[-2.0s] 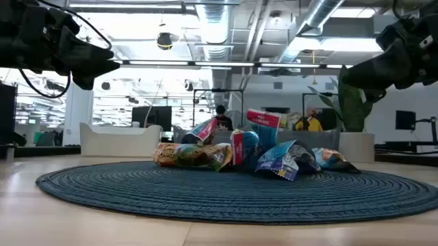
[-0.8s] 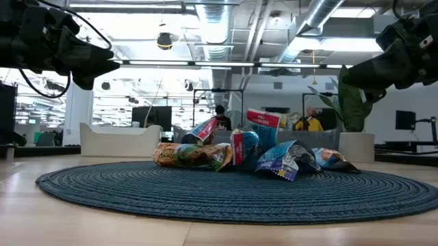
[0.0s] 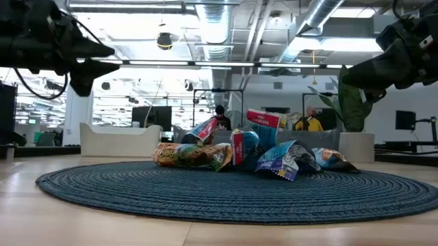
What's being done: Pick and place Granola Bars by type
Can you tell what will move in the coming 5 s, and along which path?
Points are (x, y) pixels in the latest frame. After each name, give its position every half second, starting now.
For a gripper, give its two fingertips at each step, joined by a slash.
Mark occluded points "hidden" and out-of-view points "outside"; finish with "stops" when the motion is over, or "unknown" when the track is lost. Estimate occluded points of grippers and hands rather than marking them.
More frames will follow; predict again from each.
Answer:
blue and orange snack wrapper: (334, 161) (334, 161) (334, 161) (334, 161) (334, 161) (334, 161) (334, 161) (334, 160) (333, 160) (335, 155) (310, 126)
robot's left gripper: (119, 68)/(114, 54) (121, 71)/(121, 55) (119, 73)/(120, 57) (116, 75)/(117, 60) (117, 73)/(118, 57) (120, 69)/(121, 52) (123, 53)/(123, 38) (125, 54)/(121, 39) (118, 74)/(113, 61) (118, 75)/(113, 62) (123, 72)/(118, 59)
robot's right gripper: (349, 75)/(343, 81) (349, 75)/(343, 81) (344, 37)/(339, 50) (338, 20)/(334, 32) (304, 37)/(307, 43) (302, 88)/(309, 94) (314, 132)/(330, 137) (313, 158)/(331, 158) (307, 153)/(320, 155) (316, 165)/(322, 165) (298, 128)/(302, 127)

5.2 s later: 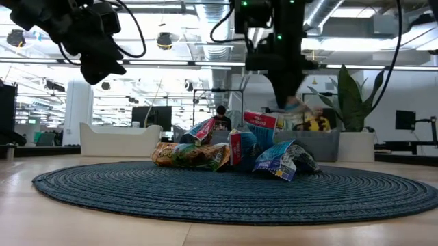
blue and orange snack wrapper: (293, 107) (298, 111) (302, 118) hidden hidden hidden hidden hidden hidden hidden hidden
bright blue snack wrapper: hidden hidden hidden hidden hidden hidden hidden hidden hidden (235, 125) (263, 120)
robot's left gripper: (126, 72)/(123, 59) (127, 73)/(126, 61) (133, 70)/(133, 58) (134, 71)/(133, 59) (133, 69)/(132, 57) (132, 68)/(125, 56) (132, 69)/(126, 57) stops
robot's right gripper: (282, 106)/(285, 105) (298, 113)/(300, 112) (294, 119)/(297, 118) (272, 108)/(279, 113) (258, 95)/(262, 103) (259, 139)/(263, 141) (256, 148)/(258, 149) (258, 154)/(259, 155) (260, 155)/(260, 155) (240, 123)/(240, 123) (254, 113)/(254, 113)

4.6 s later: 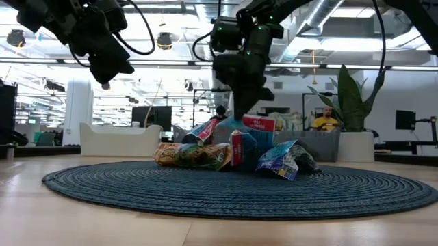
bright blue snack wrapper: (235, 125) (270, 118) (298, 118) (301, 137) hidden hidden hidden hidden hidden hidden hidden
orange and green Cheetos bag: (193, 156) (193, 156) (193, 156) (193, 156) (193, 156) (193, 156) (193, 156) (194, 156) (191, 156) (189, 156) (193, 107)
red, blue and black snack bag: (201, 133) (201, 133) (201, 133) (201, 133) (201, 133) (201, 133) (201, 133) (201, 133) (201, 133) (201, 133) (197, 146)
robot's left gripper: (133, 71)/(128, 58) (133, 71)/(129, 59) (134, 72)/(130, 60) (135, 73)/(131, 61) (135, 73)/(132, 61) (129, 76)/(126, 60) (142, 125)/(137, 117) (170, 153)/(164, 155) (169, 155)/(161, 155) (160, 157)/(158, 157) (149, 123)/(148, 121)
robot's right gripper: (238, 118)/(238, 118) (259, 111)/(259, 111) (292, 109)/(292, 109) (287, 108)/(291, 108) (282, 67)/(283, 74) (301, 56)/(299, 68) (315, 39)/(310, 53) (315, 19)/(310, 34) (319, 26)/(314, 40) stops

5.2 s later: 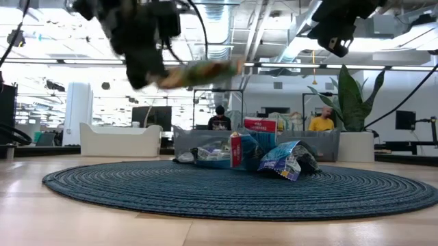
orange and green Cheetos bag: (197, 74) (233, 20) (237, 5) (240, 1) (243, 1) (248, 13) (264, 60) (298, 105) hidden hidden hidden
robot's left gripper: (171, 77)/(171, 74) (218, 28)/(219, 25) (225, 13)/(226, 9) (241, 2)/outside (241, 4)/outside (235, 30)/(239, 8) (232, 35)/(234, 9) (233, 28)/outside (233, 28)/outside (230, 32)/(232, 2) (191, 39)/(192, 6)
robot's right gripper: (315, 21)/(311, 36) (271, 6)/(271, 20) outside/(258, 17) outside/(242, 6) outside outside (258, 59)/(258, 59) (290, 94)/(292, 96) (289, 95)/(298, 100) (280, 69)/(284, 84) (341, 64)/(336, 82)

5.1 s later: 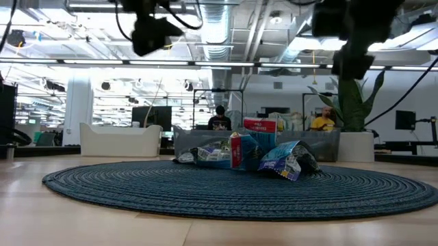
robot's left gripper: (181, 32)/outside (149, 55)/(146, 28) (157, 66)/(154, 50) (161, 72)/(158, 57) (184, 111)/(186, 98) (200, 137)/(208, 121) (202, 149)/(210, 134) (209, 158)/(218, 143) (215, 151)/(222, 138) (214, 155)/(221, 143) (225, 153)/(232, 141)
robot's right gripper: (352, 61)/(345, 79) (336, 40)/(335, 54) (292, 14)/(295, 32) (269, 11)/(272, 30) (266, 8)/(269, 27) (266, 8)/(268, 26) outside/(273, 11) outside/(281, 13) stops

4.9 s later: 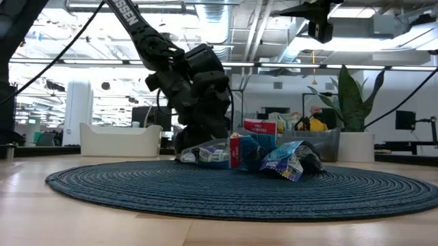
light blue wrapper with orange ends: hidden hidden (248, 137) (246, 95) (240, 52) (243, 28) (245, 20) (245, 18) (257, 31) (287, 71) (316, 126)
blue bag with wide red top: (260, 139) (258, 142) (257, 146) (257, 153) (257, 156) stops
purple and blue snack bag: (292, 160) (294, 161) (296, 161) (300, 161) stops
robot's left gripper: (222, 157)/(229, 144) (224, 149)/(227, 143) (226, 145)/(226, 144) (229, 90)/(229, 89) (219, 47)/(219, 47) (224, 31)/(224, 30) (225, 26)/(225, 26) (226, 22)/(227, 19) (221, 34)/(224, 17) (220, 34)/(222, 15) (220, 32)/(222, 14)
robot's right gripper: outside/(281, 13) outside/(281, 13) outside/(280, 14) outside/(278, 10) (269, 18)/(274, 32) (259, 15)/(265, 37) (241, 8)/(243, 25) (241, 10)/(241, 13) (245, 14)/(245, 17) (292, 63)/(294, 65) (294, 67)/(301, 73)

